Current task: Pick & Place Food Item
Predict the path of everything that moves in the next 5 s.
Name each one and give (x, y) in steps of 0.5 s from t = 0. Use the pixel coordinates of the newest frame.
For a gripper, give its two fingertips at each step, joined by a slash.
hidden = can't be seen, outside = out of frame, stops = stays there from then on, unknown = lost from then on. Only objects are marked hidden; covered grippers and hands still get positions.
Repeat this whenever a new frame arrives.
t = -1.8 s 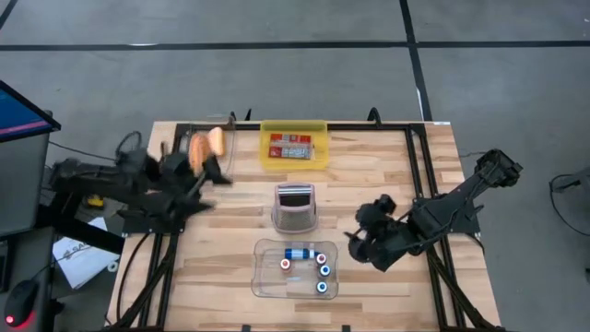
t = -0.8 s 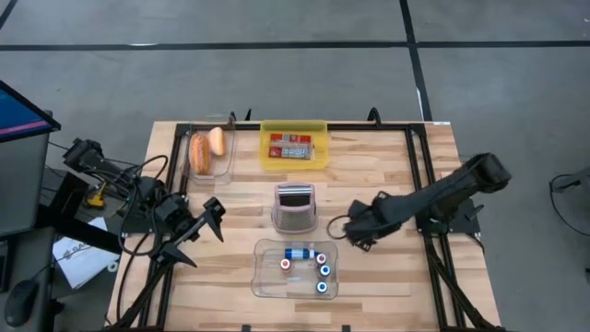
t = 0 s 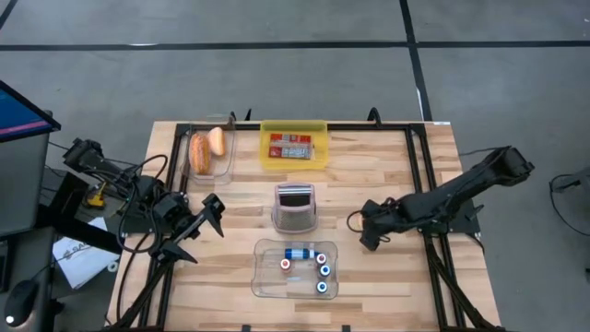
toy donut: hidden hidden hidden hidden (315, 255) (315, 267) (310, 271) (307, 269) (307, 270) (283, 235) (254, 192)
robot's left gripper: (222, 237)/(197, 262) (222, 237)/(197, 263) (222, 238)/(197, 263) (243, 220)/(232, 249) (286, 221)/(283, 247) (308, 257)/(301, 282) (312, 259)/(303, 284) (312, 258)/(306, 278) (311, 264)/(308, 273) (296, 265)/(293, 275) (262, 204)/(265, 212)
robot's right gripper: (364, 233)/(374, 219) (360, 233)/(369, 218) (363, 227)/(369, 217) (339, 244)/(341, 234) (323, 262)/(320, 250) (320, 286)/(315, 275) (315, 289)/(309, 277) (312, 285)/(306, 273) (312, 284)/(305, 271) (310, 281)/(301, 264) (312, 281)/(307, 264)

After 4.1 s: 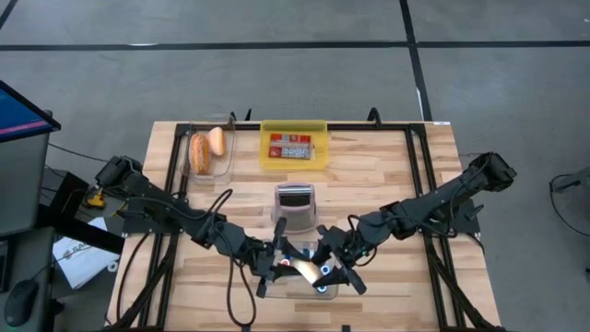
toy donut: (307, 270) (277, 227) (248, 183) (221, 144) hidden hidden hidden (218, 160) stops
robot's left gripper: (309, 264)/(306, 274) (292, 261)/(289, 271) (251, 186)/(254, 194) (215, 140)/(220, 143) (211, 142)/(215, 145) (209, 149)/(216, 153) (208, 143)/(220, 151) (240, 165)/(244, 175) (238, 208)/(231, 224) (226, 208)/(220, 223) (231, 207)/(226, 222)
robot's right gripper: (311, 283)/(304, 269) (310, 281)/(301, 264) (314, 282)/(311, 265) (322, 281)/(322, 264) (325, 281)/(325, 263) (326, 281)/(326, 263) (326, 281)/(326, 263) (328, 282)/(328, 264) (334, 288)/(334, 270) (333, 285)/(335, 267) (340, 286)/(342, 269)

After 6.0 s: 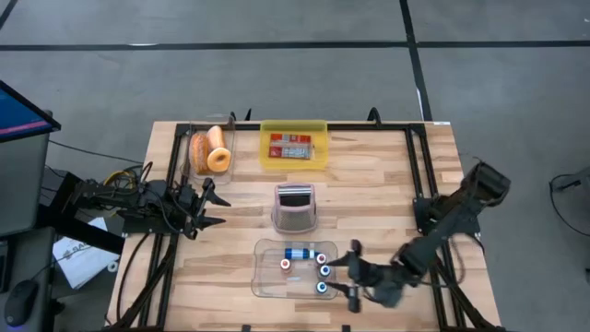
robot's right gripper: (326, 282)/(328, 265) (299, 277)/(295, 261) (309, 272)/(303, 253) (346, 258)/(338, 242) (361, 238)/(355, 224) (368, 235)/(363, 221) (371, 218)/(368, 203) (367, 205)/(366, 190) stops

